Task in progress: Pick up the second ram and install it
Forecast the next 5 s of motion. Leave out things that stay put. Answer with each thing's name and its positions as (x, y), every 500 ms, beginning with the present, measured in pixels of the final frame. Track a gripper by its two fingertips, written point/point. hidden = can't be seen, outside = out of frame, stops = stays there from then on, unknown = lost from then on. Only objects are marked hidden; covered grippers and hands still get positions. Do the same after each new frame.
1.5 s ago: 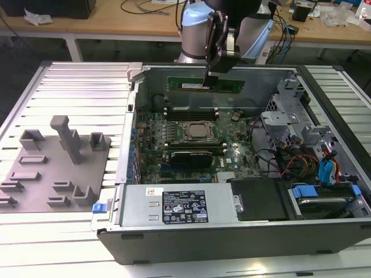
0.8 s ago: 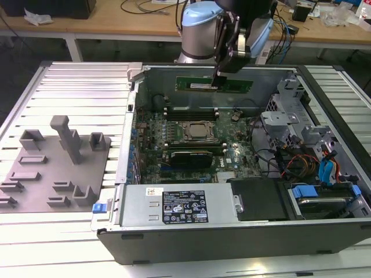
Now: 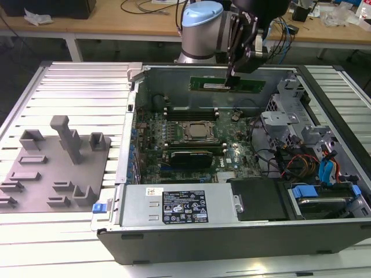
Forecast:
green RAM stick: (227, 85) (231, 85) (235, 85) (234, 87) (233, 89) (232, 91) (231, 93) (230, 94) (230, 96) (229, 98) (229, 100)
gripper: (221, 87)/(221, 88) (228, 87)/(229, 88) (231, 87)/(232, 88) (230, 84)/(230, 86) (228, 90)/(229, 91) (227, 93)/(228, 95) (227, 95)/(227, 96) (227, 96)/(227, 97) (226, 98)/(227, 99) (226, 100)/(226, 101) (225, 102)/(226, 103)

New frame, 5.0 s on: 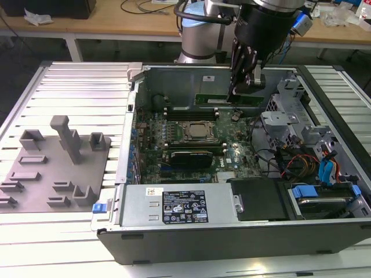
green RAM stick: (229, 100) (228, 100) (227, 100) (226, 100) (224, 100) (224, 100) (223, 100) (223, 101) (222, 103) (222, 106) (221, 108)
gripper: (225, 102)/(226, 103) (225, 103)/(225, 104) (225, 105)/(225, 106) (224, 105)/(224, 106) (221, 101)/(221, 102) (220, 101)/(221, 102) (220, 101)/(221, 102) (219, 102)/(219, 103) (219, 104)/(219, 105) (218, 107)/(218, 108) (218, 108)/(218, 110)

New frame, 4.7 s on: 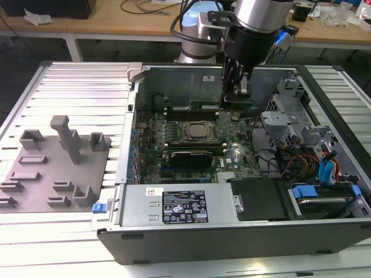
green RAM stick: (221, 107) (220, 109) (219, 111) (218, 113) (217, 115) (216, 116) (216, 117) (216, 118) (215, 120) (215, 121) (214, 123)
gripper: (218, 107)/(218, 109) (218, 109)/(218, 110) (217, 112)/(217, 113) (216, 113)/(216, 115) (214, 116)/(214, 117) (213, 117)/(213, 119) (213, 119)/(213, 120) (213, 120)/(213, 121) (212, 121)/(212, 122) stops

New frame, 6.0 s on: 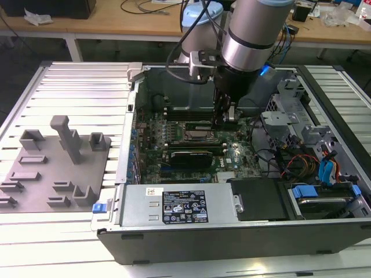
green RAM stick: (212, 127) (207, 130) (202, 133) (200, 136) (198, 140) (197, 142) stops
gripper: (210, 128)/(211, 129) (206, 130)/(206, 131) (198, 134)/(198, 135) (196, 140)/(196, 141) (195, 141)/(195, 142) (195, 143)/(195, 144) stops

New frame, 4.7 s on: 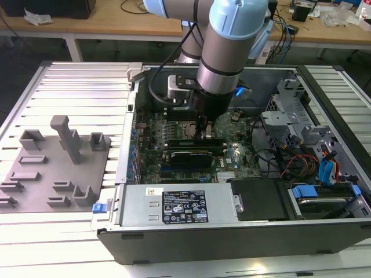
gripper: (193, 144)/(193, 145) (193, 144)/(193, 145) (193, 143)/(193, 147) (194, 137)/(194, 141) (194, 135)/(195, 136) (195, 134)/(195, 135) (194, 131)/(194, 131) (200, 131)/(200, 132) (207, 131)/(207, 131) stops

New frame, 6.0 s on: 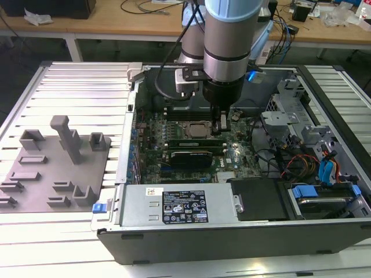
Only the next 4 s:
gripper: (211, 136)/(211, 136) (213, 141)/(213, 141) (213, 142)/(213, 142) (213, 140)/(213, 140) (208, 140)/(208, 141) (197, 141)/(197, 141) (191, 141)/(191, 141) (186, 141)/(186, 141) (179, 142)/(179, 142)

